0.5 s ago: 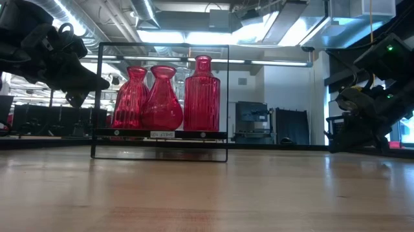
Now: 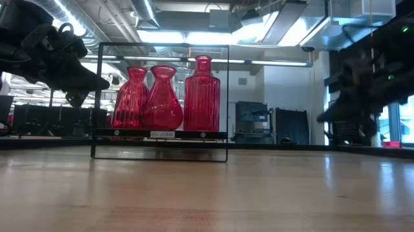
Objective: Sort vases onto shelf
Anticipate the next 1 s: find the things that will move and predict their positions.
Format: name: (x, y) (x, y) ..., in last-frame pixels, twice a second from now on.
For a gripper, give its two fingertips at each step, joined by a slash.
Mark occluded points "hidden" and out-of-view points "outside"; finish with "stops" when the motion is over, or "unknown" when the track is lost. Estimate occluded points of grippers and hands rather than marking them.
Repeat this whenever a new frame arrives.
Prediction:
robot's right gripper: (318, 122)/(318, 122) (316, 73)/(316, 74) (319, 66)/(319, 66)

